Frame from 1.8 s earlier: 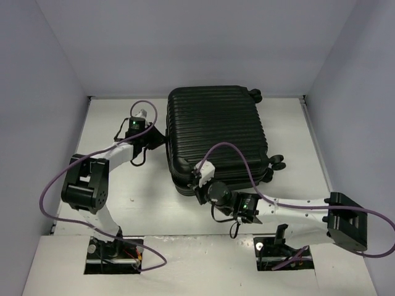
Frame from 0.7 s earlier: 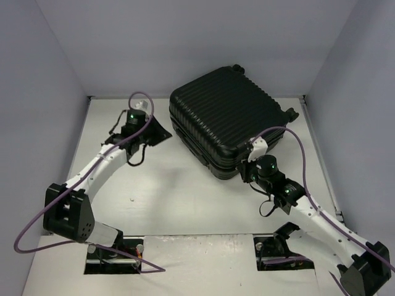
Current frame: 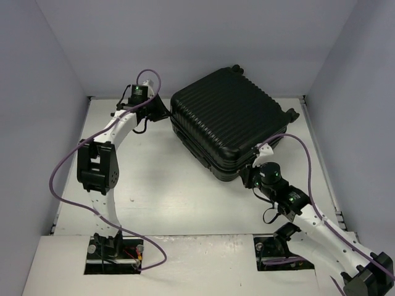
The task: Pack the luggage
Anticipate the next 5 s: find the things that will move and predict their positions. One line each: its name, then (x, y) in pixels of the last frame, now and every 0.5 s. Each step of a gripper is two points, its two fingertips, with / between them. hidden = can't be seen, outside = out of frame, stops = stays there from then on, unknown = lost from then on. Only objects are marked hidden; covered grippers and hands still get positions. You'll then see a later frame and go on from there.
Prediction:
black ribbed suitcase: (229, 122) (231, 123) (232, 124) (234, 125) (234, 125) (234, 125) (234, 125) (234, 125) (237, 123) (238, 123) (235, 125)
robot's left gripper: (169, 116)/(172, 115) (180, 123)/(183, 122) (188, 141)/(191, 140) (188, 151)/(191, 149) (188, 151)/(192, 149) (187, 149)/(191, 146) (187, 145)/(191, 142) (189, 143)/(192, 140) (192, 143)/(195, 141) (194, 141)/(196, 140) (192, 145)/(194, 144)
robot's right gripper: (239, 172)/(240, 172) (221, 178)/(223, 177) (215, 174)/(217, 174) (216, 175)/(218, 174) (217, 175)/(218, 174) (217, 175)/(219, 175) (217, 175)/(219, 175) (217, 175)/(218, 175) (214, 174)/(216, 173) (206, 170)/(208, 169) (196, 162)/(197, 161)

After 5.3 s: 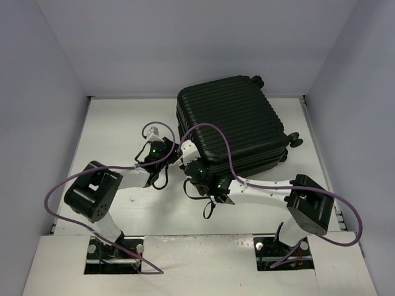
black ribbed suitcase: (232, 128) (233, 126) (232, 125) (228, 123) (223, 121) (216, 124) (209, 128) (202, 129) stops
robot's left gripper: (184, 149)/(187, 148) (184, 156)/(187, 155) (161, 108)/(167, 107) (176, 91)/(183, 89) (175, 93)/(181, 90) (163, 116)/(172, 114) (164, 146)/(173, 144) (150, 132)/(159, 129) (145, 144)/(155, 140) (144, 154)/(154, 150) (144, 153)/(153, 149)
robot's right gripper: (189, 161)/(191, 160) (182, 154)/(200, 146) (269, 128)/(287, 136) (289, 140)/(304, 154) (280, 126)/(291, 135) (274, 120)/(286, 122) (255, 107)/(268, 107) (258, 116)/(272, 117) (236, 157)/(245, 155) (237, 163)/(245, 162) (235, 160)/(243, 159)

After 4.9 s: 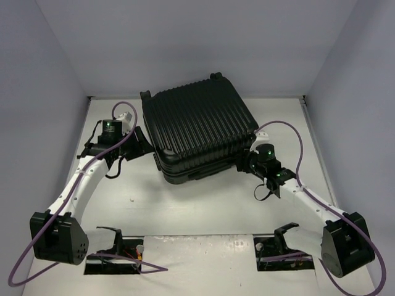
black ribbed suitcase: (199, 128) (199, 128) (198, 128) (203, 129) (214, 130) (221, 130) (225, 129) (227, 128) stops
robot's left gripper: (144, 153)/(153, 149) (145, 153)/(154, 149) (149, 160)/(157, 156) (151, 158)/(160, 153) (162, 159)/(171, 154) (188, 176)/(197, 174) (168, 148)/(177, 144) (161, 113)/(170, 107) (168, 109)/(175, 103) (173, 112)/(180, 107) (181, 124)/(188, 119)
robot's right gripper: (236, 161)/(245, 160) (237, 159)/(240, 158) (237, 158)/(239, 158) (218, 170)/(219, 169) (194, 181)/(195, 180) (203, 184)/(205, 183) (215, 179)/(216, 178) (215, 180)/(216, 179) (212, 182)/(213, 181) (201, 181)/(203, 180) (187, 168)/(189, 167)

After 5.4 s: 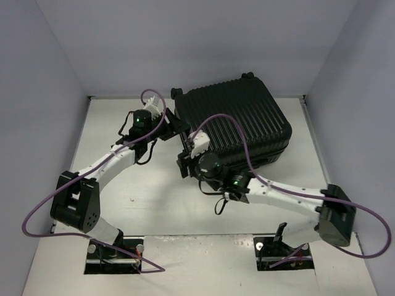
black ribbed suitcase: (231, 127) (231, 127) (231, 127) (225, 127) (208, 138) (208, 138) (207, 137) (201, 133) (195, 132) stops
robot's left gripper: (181, 130)/(189, 126) (169, 110)/(180, 106) (173, 96)/(185, 91) (172, 111)/(183, 105) (155, 140)/(170, 133) (140, 122)/(159, 122) (146, 125)/(162, 123) (156, 137)/(168, 134) (154, 151)/(167, 147) (152, 150)/(166, 147) (146, 148)/(162, 145)
robot's right gripper: (178, 160)/(191, 153) (255, 129)/(277, 137) (273, 118)/(291, 131) (255, 101)/(272, 107) (216, 93)/(233, 90) (257, 98)/(272, 100) (253, 153)/(255, 154) (248, 129)/(250, 129) (233, 99)/(235, 99) (246, 119)/(256, 117) (232, 165)/(242, 162)

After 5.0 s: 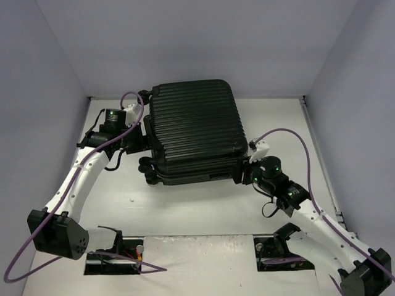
black ribbed suitcase: (194, 132) (193, 131) (192, 129) (191, 127) (194, 128) (196, 128) (198, 129) (204, 127) (206, 126) stops
robot's left gripper: (146, 148)/(161, 145) (148, 151)/(163, 148) (151, 153)/(165, 150) (153, 154)/(166, 151) (159, 152)/(173, 149) (161, 149)/(175, 146) (156, 149)/(172, 147) (176, 155)/(191, 155) (193, 163)/(207, 165) (197, 164)/(206, 166) (198, 164)/(208, 166)
robot's right gripper: (230, 169)/(239, 166) (224, 176)/(234, 173) (227, 164)/(235, 162) (233, 160)/(235, 159) (226, 167)/(227, 166) (203, 176)/(205, 176) (205, 175)/(206, 174) (222, 167)/(223, 166) (227, 170)/(228, 169) (209, 182)/(211, 181) (200, 183)/(202, 182)

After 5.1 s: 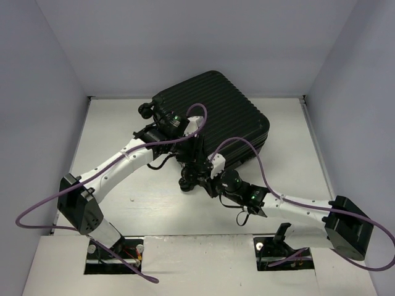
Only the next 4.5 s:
robot's left gripper: (198, 164)/(208, 166) (199, 164)/(207, 166) (198, 163)/(206, 165) (188, 162)/(204, 164) (154, 153)/(167, 154) (176, 184)/(185, 188) (171, 172)/(181, 175) (176, 164)/(185, 168) (182, 163)/(188, 167) (184, 165)/(186, 166)
robot's right gripper: (200, 183)/(201, 182) (192, 180)/(193, 178) (188, 179)/(190, 177) (182, 185)/(193, 175) (203, 172)/(212, 166) (208, 157)/(215, 153) (207, 155)/(214, 151) (209, 152)/(216, 148) (211, 154)/(218, 150) (213, 153)/(219, 149)

